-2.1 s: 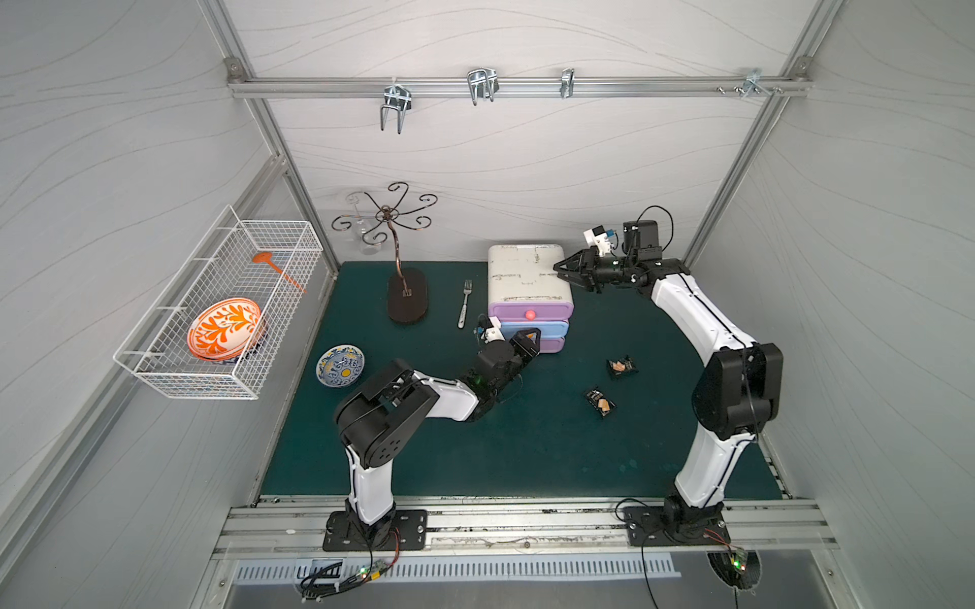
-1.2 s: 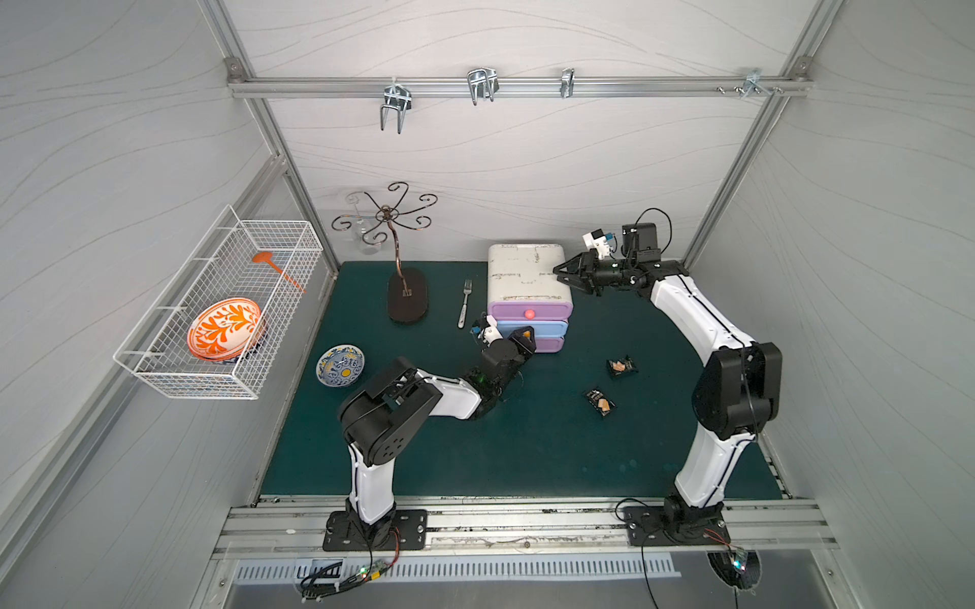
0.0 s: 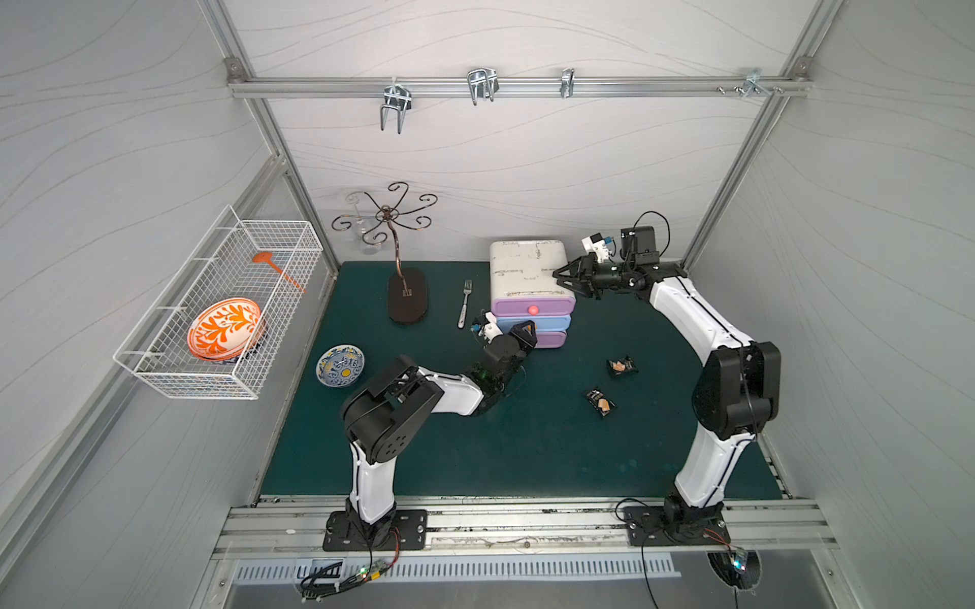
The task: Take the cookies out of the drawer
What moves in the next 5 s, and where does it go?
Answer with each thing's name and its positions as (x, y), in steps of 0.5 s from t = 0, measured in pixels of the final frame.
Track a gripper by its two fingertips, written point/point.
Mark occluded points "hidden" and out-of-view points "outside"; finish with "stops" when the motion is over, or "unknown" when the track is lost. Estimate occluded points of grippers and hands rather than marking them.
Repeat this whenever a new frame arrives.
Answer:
blue drawer with orange knob: (533, 321) (533, 321) (533, 321) (533, 321) (533, 321) (533, 327) (536, 341) stops
robot's left gripper: (527, 331)/(533, 323) (534, 332)/(539, 324) (532, 330)/(537, 323) (532, 328)/(536, 322) (532, 328)/(536, 323) (533, 338)/(537, 333) (538, 351)/(542, 346) (539, 370)/(544, 365) (541, 377)/(546, 372) stops
robot's right gripper: (554, 274)/(558, 281) (553, 274)/(557, 282) (552, 277)/(556, 284) (551, 278)/(555, 286) (551, 281)/(555, 288) (551, 282)/(554, 289) (551, 282)/(555, 289) (551, 283)/(555, 290) (551, 281)/(556, 292) (573, 271)/(585, 284) (582, 336)/(596, 340)

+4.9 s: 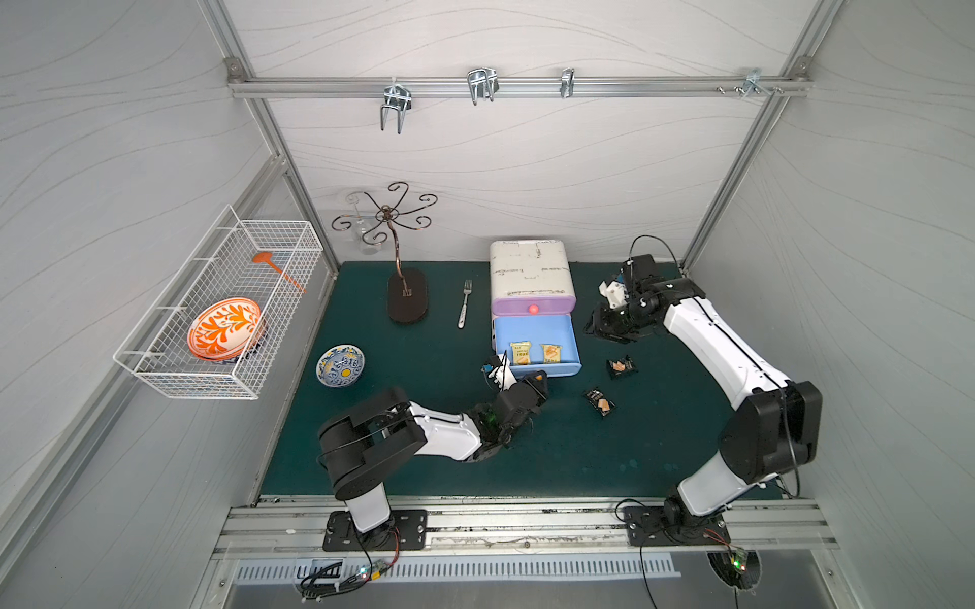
robot's left gripper: (540, 379)/(546, 375) (540, 379)/(545, 375) (541, 376)/(546, 372) (541, 376)/(546, 371) (544, 376)/(549, 372) (528, 392)/(544, 376) (480, 372)/(501, 352) (516, 347)/(543, 334) (514, 352)/(546, 347) (507, 352)/(537, 352) (502, 351)/(529, 351)
robot's right gripper: (584, 332)/(597, 336) (577, 334)/(594, 347) (576, 323)/(582, 340) (568, 332)/(573, 348) (565, 336)/(567, 346) stops

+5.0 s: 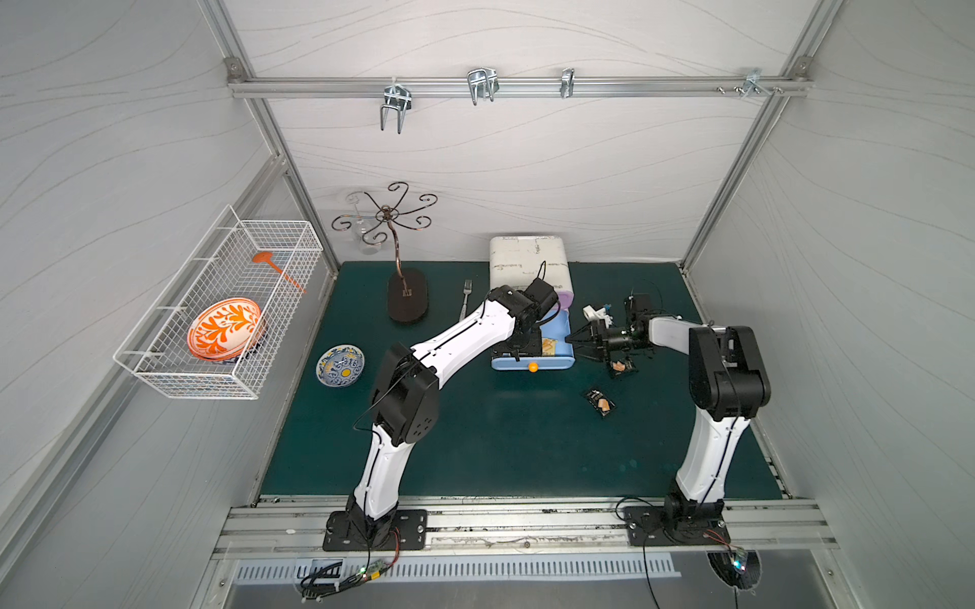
yellow cookie packet: hidden hidden hidden (504, 344) (495, 352) (478, 367) (461, 383) stops
robot's left gripper: (502, 351)/(529, 351) (503, 353)/(526, 353) (506, 352)/(520, 351) (505, 333)/(520, 333) (452, 353)/(467, 351) (443, 381)/(466, 377) (470, 316)/(499, 309) (526, 343)/(554, 341) (534, 345)/(561, 343) (478, 356)/(505, 345) (483, 358)/(503, 343)

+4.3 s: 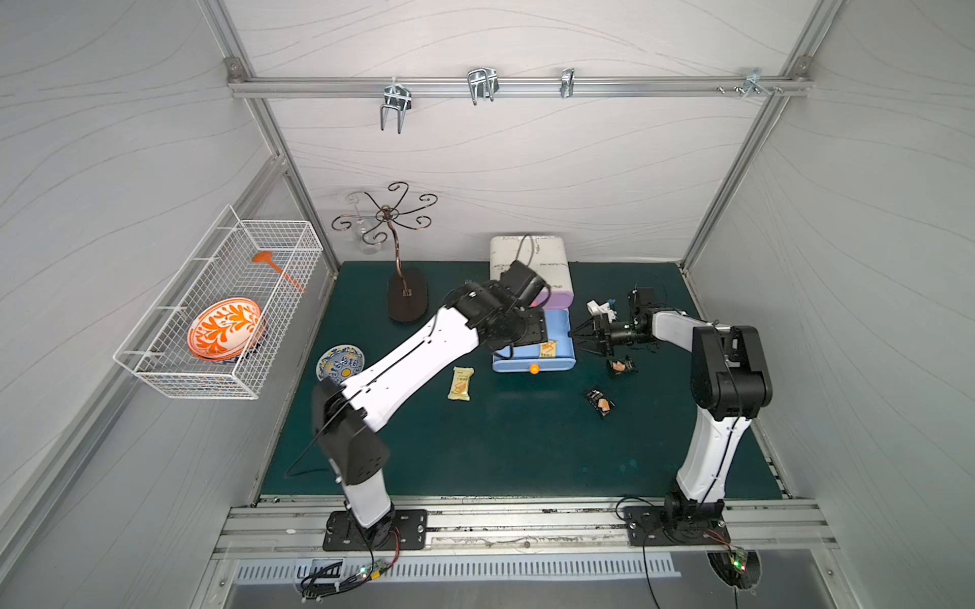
robot's left gripper: (511, 337)/(541, 332) (478, 364)/(499, 349) (488, 347)/(506, 335) (484, 345)/(498, 340) (497, 343)/(499, 343) stops
robot's right gripper: (569, 334)/(572, 344) (570, 332)/(573, 342) (570, 330)/(573, 340) (570, 330)/(573, 340) (570, 330)/(573, 340) (573, 323)/(579, 337) (563, 313)/(581, 318) (541, 341)/(564, 338) (538, 350)/(562, 345) stops

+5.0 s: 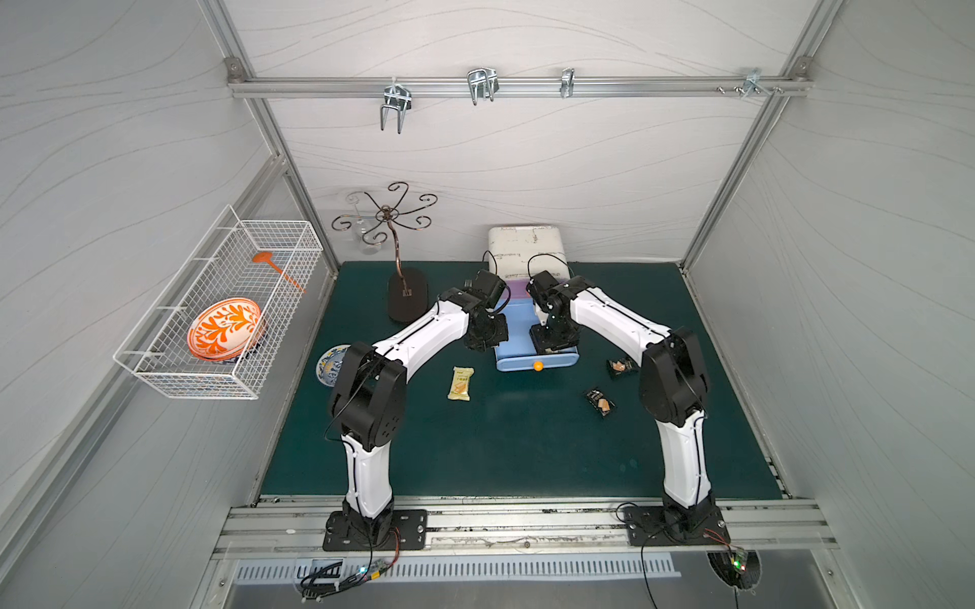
yellow cookie packet: (550, 346) (550, 340) (550, 334) (560, 321) (615, 315) (630, 336) (631, 341) (631, 341) hidden hidden hidden
robot's left gripper: (498, 342)/(499, 342) (495, 340)/(496, 340) (497, 334)/(498, 334) (498, 333)/(499, 333) (497, 332)/(498, 332) (497, 331)/(497, 331) (497, 329)/(498, 328) (497, 328)/(498, 328) (497, 328)/(498, 328) (499, 327)/(500, 327) (501, 321)/(502, 321)
robot's right gripper: (538, 353)/(559, 348) (543, 351)/(555, 347) (544, 335)/(556, 332) (547, 317)/(558, 316) (617, 297)/(629, 302) (620, 323)/(644, 335) (588, 285)/(604, 295) (570, 316)/(583, 325) (570, 351)/(573, 353) (551, 366)/(553, 367) (544, 345)/(546, 346)

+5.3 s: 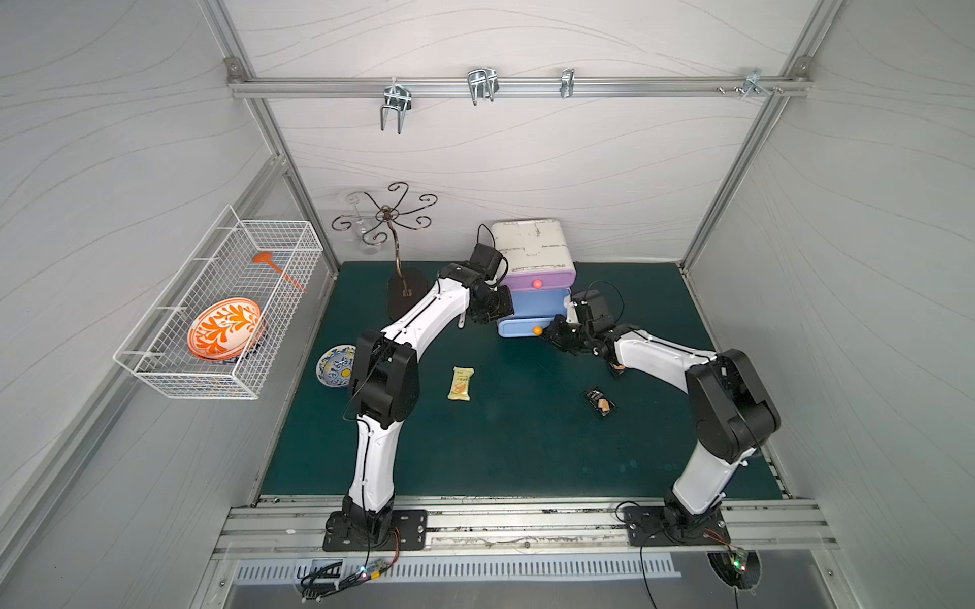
blue drawer with orange knob: (535, 311) (530, 306) (527, 300) (527, 298) (527, 298) (527, 296) (529, 293) stops
robot's left gripper: (499, 317)/(516, 313) (490, 332)/(508, 327) (499, 281)/(517, 276) (509, 260)/(527, 255) (503, 255)/(523, 250) (509, 254)/(529, 249) (516, 256)/(535, 251) stops
robot's right gripper: (539, 334)/(541, 335) (536, 318)/(538, 319) (537, 305)/(539, 306) (537, 296)/(539, 298) (536, 296)/(539, 298) (536, 297)/(539, 300) (534, 290)/(539, 294) (540, 306)/(548, 313) (533, 312)/(541, 323) stops

